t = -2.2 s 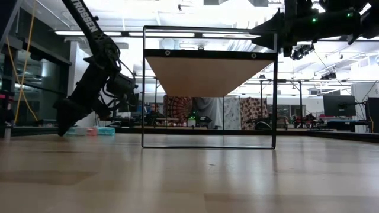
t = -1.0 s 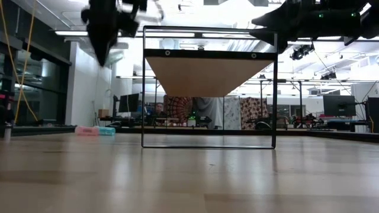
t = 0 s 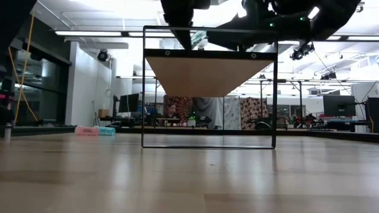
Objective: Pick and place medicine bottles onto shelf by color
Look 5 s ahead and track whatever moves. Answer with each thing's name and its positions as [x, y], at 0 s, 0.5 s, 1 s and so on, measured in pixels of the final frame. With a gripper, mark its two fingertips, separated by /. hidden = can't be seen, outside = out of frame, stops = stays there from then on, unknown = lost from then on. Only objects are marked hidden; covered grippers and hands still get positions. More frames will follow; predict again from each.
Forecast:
green translucent pill box: [196, 39] [200, 37] [200, 37] [200, 38] [203, 43] [208, 42] hidden hidden hidden hidden hidden
robot's left gripper: [189, 52]/[189, 51] [195, 50]/[195, 48] [195, 50]/[195, 48] [195, 50]/[195, 48] [188, 46]/[188, 42] [195, 27]/[198, 21] [176, 21]/[179, 11] outside outside outside outside
robot's right gripper: [207, 35]/[208, 40] [203, 26]/[204, 33] [203, 24]/[204, 31] [204, 26]/[204, 29] [204, 36]/[205, 39] [210, 33]/[210, 36] [212, 1]/[212, 5] outside outside outside outside

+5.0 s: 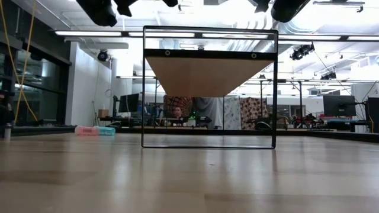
robot's left gripper: outside outside outside outside [188, 9]/[190, 3] [175, 57]/[178, 55] [179, 64]/[182, 63] [180, 70]/[182, 68] [179, 70]/[182, 69] [179, 70]/[182, 69] [179, 65]/[184, 62]

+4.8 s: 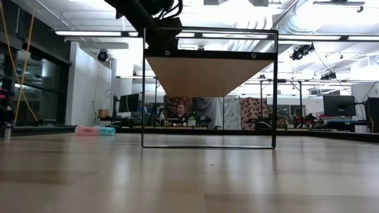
green translucent pill box: hidden hidden hidden hidden hidden hidden hidden hidden hidden [360, 94] [301, 66]
robot's left gripper: [179, 70]/[183, 68] [171, 39]/[177, 34] [151, 29]/[155, 20] [144, 23]/[146, 12] [144, 17]/[146, 6] [144, 15]/[146, 4] [144, 16]/[146, 5] [144, 16]/[146, 5] [144, 16]/[146, 5] [144, 16]/[146, 5] [145, 13]/[145, 1]
robot's right gripper: outside outside outside [292, 31]/[293, 39] outside outside outside outside outside outside [281, 33]/[280, 36]

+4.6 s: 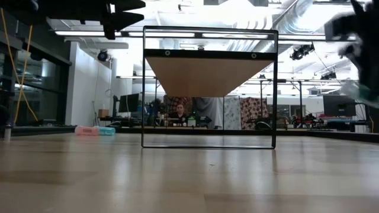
green translucent pill box: [360, 94] [286, 59] [242, 38] hidden hidden hidden hidden hidden hidden hidden hidden
robot's left gripper: [144, 16]/[146, 5] [146, 11]/outside [145, 12]/[145, 0] [145, 13]/[145, 2] [145, 13]/[145, 2] [145, 13]/[145, 2] [145, 13]/[145, 2] [145, 13]/[145, 2] [145, 13]/[146, 2] [145, 17]/[146, 7] [145, 25]/[146, 15]
robot's right gripper: [369, 101]/[362, 99] [266, 24]/[265, 27] [230, 46]/[231, 48] [218, 66]/[219, 67] [220, 71]/[221, 72] [221, 72]/[221, 74] [221, 72]/[221, 74] [221, 74]/[223, 76] [234, 73]/[235, 76] [265, 73]/[264, 77] [260, 73]/[260, 76]

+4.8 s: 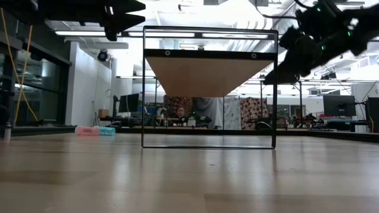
robot's left gripper: [146, 19]/[146, 8] [137, 50]/[143, 44] [82, 100]/[87, 102] [88, 122]/[86, 126] [91, 122]/[87, 126] [86, 123]/[80, 126] [85, 129]/[77, 131] [86, 129]/[79, 132] stops
robot's right gripper: [265, 79]/[264, 83] [260, 59]/[261, 63] [260, 60]/[261, 64] [260, 60]/[261, 64] [260, 63]/[261, 67] stops

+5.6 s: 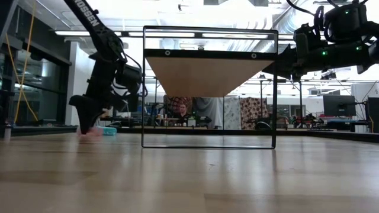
pink translucent pill box: [90, 131] [94, 117] [115, 85] [141, 49] [167, 46] [194, 44] [204, 43] [204, 43] [204, 43] [208, 46] [223, 43]
robot's left gripper: [86, 132]/[84, 133] [89, 122]/[88, 122] [104, 86]/[103, 85] [138, 56]/[137, 56] [183, 53]/[182, 52] [200, 51]/[200, 50] [203, 50]/[203, 49] [203, 50]/[203, 49] [202, 50]/[202, 49] [197, 50]/[197, 49] [187, 35]/[190, 30]
robot's right gripper: [260, 65]/[261, 70] [260, 65]/[261, 70] [260, 59]/[260, 64] [264, 28]/[260, 36] [238, 33]/[236, 38] [214, 39]/[213, 43] [209, 38]/[209, 42] [209, 37]/[209, 40] [209, 38]/[209, 40] [211, 43]/[211, 44] [227, 36]/[227, 38]

